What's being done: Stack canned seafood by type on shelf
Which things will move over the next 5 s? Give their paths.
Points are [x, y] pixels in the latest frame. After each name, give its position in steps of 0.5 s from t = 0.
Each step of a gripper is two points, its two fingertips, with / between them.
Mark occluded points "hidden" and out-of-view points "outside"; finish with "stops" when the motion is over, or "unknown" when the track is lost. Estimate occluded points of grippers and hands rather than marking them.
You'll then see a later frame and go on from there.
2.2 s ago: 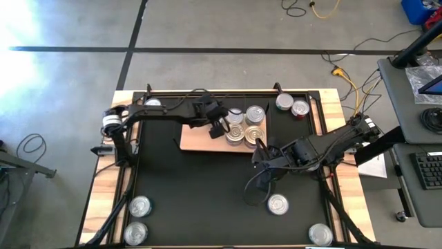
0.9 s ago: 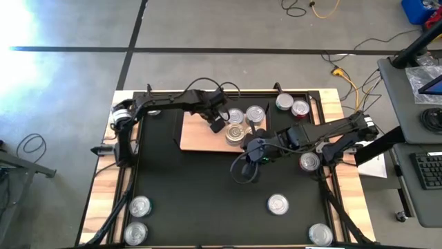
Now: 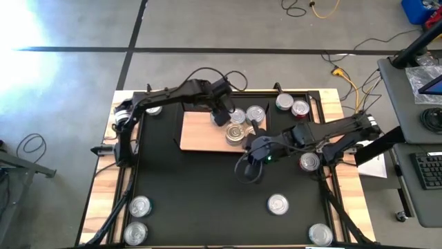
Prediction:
silver-lidded green can: [153, 107] [153, 107] [153, 107] [153, 107] [153, 107] [153, 107] [153, 107] [153, 107] [153, 110] [151, 118] [150, 125]
left gripper: [218, 124]/[231, 110] [209, 120]/[219, 109] [176, 100]/[184, 94] [160, 101]/[169, 94] [149, 109]/[158, 100] [145, 114]/[155, 102] [147, 115]/[156, 101] [149, 116]/[157, 100] [148, 119]/[156, 103] [146, 126]/[154, 110] [144, 133]/[151, 117]
right gripper: [244, 142]/[254, 122] [242, 147]/[256, 127] [234, 152]/[250, 132] [231, 151]/[248, 131] [230, 148]/[248, 128] [235, 146]/[254, 126] [242, 143]/[261, 123] [243, 138]/[262, 117] [243, 134]/[262, 113] [243, 136]/[262, 115] [242, 138]/[262, 117]

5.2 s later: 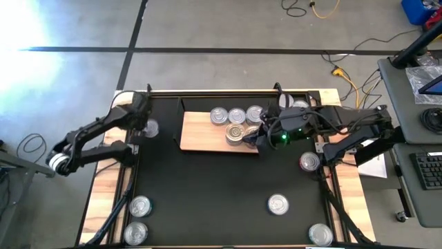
silver-lidded green can: [149, 129] [156, 137] [162, 146] [165, 160] [189, 187] [208, 200] [227, 212] [227, 212] [227, 203] stops
left gripper: [144, 136]/[151, 120] [153, 146]/[158, 128] [161, 156]/[166, 137] [164, 170]/[172, 153] [186, 196]/[195, 180] [195, 212]/[203, 197] [204, 228]/[210, 214] [207, 230]/[211, 215] [209, 220]/[213, 205] [210, 228]/[215, 213] [214, 214]/[217, 198]
right gripper: [242, 139]/[262, 118] [240, 150]/[258, 129] [238, 159]/[255, 138] [240, 163]/[256, 140] [239, 163]/[255, 142] [238, 192]/[245, 169] [237, 221]/[235, 196] [225, 223]/[231, 203] [224, 214]/[233, 196] [227, 214]/[230, 194] [229, 216]/[233, 196]

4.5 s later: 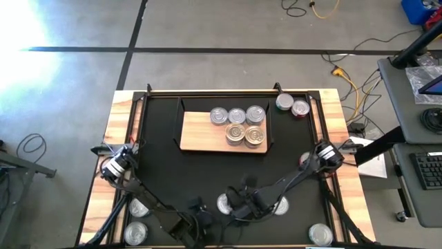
left gripper: [210, 228]/[215, 213] [214, 214]/[217, 198] [204, 223]/[207, 208] [200, 230]/[204, 215] [200, 233]/[203, 218] [199, 235]/[202, 221] [190, 236]/[194, 221] [187, 237]/[191, 222] [181, 231]/[185, 216] [185, 237]/[189, 221] [184, 237]/[189, 222]
right gripper: [227, 214]/[230, 194] [229, 216]/[233, 196] [235, 217]/[238, 196] [231, 216]/[233, 196] [235, 218]/[238, 198] [234, 218]/[239, 200] [226, 216]/[233, 198] [228, 215]/[233, 196] [213, 209]/[222, 190] [218, 212]/[224, 192] [213, 205]/[218, 186]

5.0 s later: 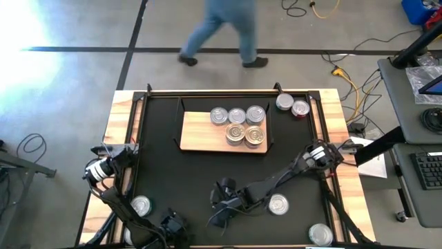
left gripper: [184, 237]/[189, 222] [181, 234]/[185, 219] [183, 234]/[188, 218] [192, 231]/[196, 216] [201, 228]/[205, 212] [202, 219]/[206, 203] [198, 211]/[202, 195] [192, 203]/[196, 186] [200, 201]/[204, 185] [210, 201]/[212, 184] [211, 201]/[213, 184]
right gripper: [213, 205]/[218, 186] [214, 194]/[219, 172] [212, 201]/[215, 181] [222, 195]/[225, 174] [236, 200]/[238, 178] [246, 219]/[248, 199] [244, 223]/[248, 202] [240, 222]/[246, 200] [234, 213]/[242, 192] [224, 203]/[234, 185] [222, 202]/[233, 184]

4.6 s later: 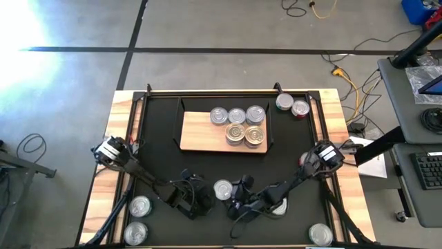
silver-lidded green can: [223, 190] [224, 191] [224, 193] [225, 194] [219, 187] [213, 180] [207, 174] [211, 144] [216, 114] [217, 107] [217, 111]
left gripper: [211, 201]/[213, 184] [211, 201]/[213, 184] [211, 200]/[213, 183] [211, 200]/[213, 183] [198, 190]/[201, 173] [186, 181]/[188, 163] [173, 172]/[176, 154] [187, 146]/[190, 129] [201, 121]/[203, 104] [200, 106]/[207, 90] [197, 104]/[206, 88]
right gripper: [222, 201]/[233, 183] [222, 202]/[233, 184] [223, 204]/[234, 185] [223, 205]/[234, 186] [218, 198]/[228, 179] [213, 191]/[222, 172] [207, 185]/[215, 165] [210, 154]/[216, 135] [212, 123]/[217, 105] [212, 116]/[216, 98] [211, 119]/[215, 102]

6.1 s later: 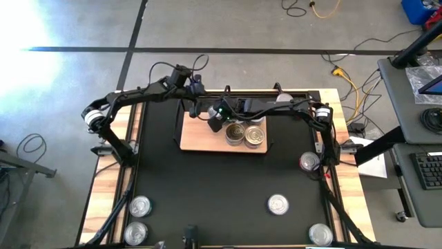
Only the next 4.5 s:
left gripper: [203, 109]/[209, 95] [204, 111]/[211, 97] [208, 114]/[213, 99] [212, 120]/[217, 103] stops

